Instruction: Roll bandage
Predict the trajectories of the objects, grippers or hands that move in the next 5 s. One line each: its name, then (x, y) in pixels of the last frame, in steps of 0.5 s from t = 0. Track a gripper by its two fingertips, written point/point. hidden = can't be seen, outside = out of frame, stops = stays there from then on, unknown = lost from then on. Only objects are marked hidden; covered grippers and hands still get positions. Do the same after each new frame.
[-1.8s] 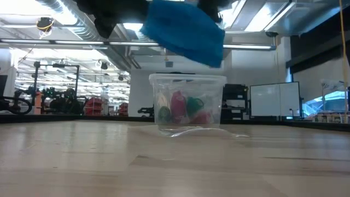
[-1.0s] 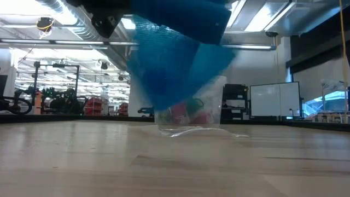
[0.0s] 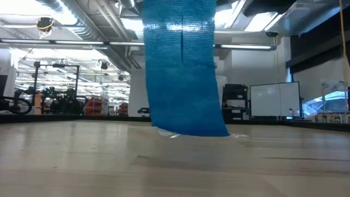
blue bandage roll: (183, 63) (196, 68) (218, 43) (241, 45) (223, 57) (276, 41) (211, 68) (206, 68) (203, 69) (203, 70) (179, 61)
robot's right gripper: outside/(243, 13) outside outside outside outside outside outside outside outside outside outside

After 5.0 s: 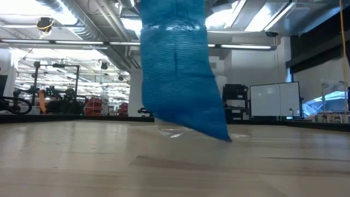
blue bandage roll: (179, 61) (183, 60) (182, 60) (181, 59) (184, 58) (205, 54) (180, 28) (155, 2) (159, 12) hidden (178, 14)
robot's left gripper: outside outside outside outside outside outside outside outside (141, 13)/(141, 13) outside outside
robot's right gripper: outside outside (180, 9)/(181, 16) (167, 5)/(167, 23) (160, 26)/(160, 30) (172, 2)/(172, 2) outside outside outside outside (158, 22)/(164, 28)

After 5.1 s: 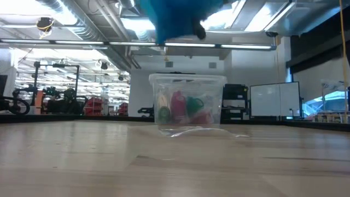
blue bandage roll: (178, 14) (141, 28) (132, 56) (133, 64) (148, 62) (156, 61) (158, 61) (160, 60) (167, 56) (174, 51) (183, 39)
robot's left gripper: outside outside (92, 3)/(92, 3) outside outside outside outside outside outside outside outside
robot's right gripper: (157, 28)/(164, 39) (173, 6)/(182, 38) outside/(241, 31) outside/(256, 12) outside/(227, 20) outside/(193, 8) outside/(192, 0) outside outside outside outside

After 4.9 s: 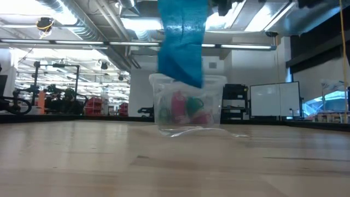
blue bandage roll: (182, 37) (186, 44) (181, 42) (179, 33) (178, 28) (179, 34) (173, 39) (169, 38) hidden hidden hidden
robot's right gripper: outside (197, 17)/(198, 22) (184, 3)/(188, 13) outside/(194, 6) (207, 1)/(207, 6) (193, 20)/(193, 36) (202, 53)/(200, 63) (177, 36)/(180, 51) (166, 36)/(167, 41) (179, 5)/(179, 6) outside

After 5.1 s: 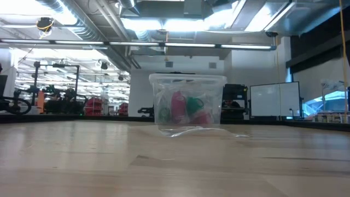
blue bandage roll: hidden hidden hidden hidden hidden (189, 14) (177, 4) hidden (154, 12) (136, 57) (159, 31)
robot's left gripper: outside (146, 8)/(146, 8) outside outside outside outside outside outside outside outside outside
robot's right gripper: outside outside outside outside (174, 37)/(174, 37) (173, 13)/(171, 32) outside/(168, 5) outside outside/(182, 21) (193, 31)/(204, 49) (202, 0)/(208, 16)

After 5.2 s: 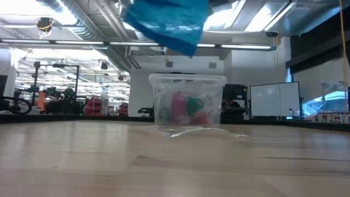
blue bandage roll: (168, 21) (186, 16) (190, 13) (190, 12) (191, 11) (194, 10) (195, 5) (185, 9) (182, 11) stops
robot's right gripper: outside/(206, 2) outside/(227, 2) outside/(202, 4) outside outside outside outside outside/(191, 8) (188, 9)/(188, 17) (190, 13)/(189, 21) (193, 0)/(190, 14)

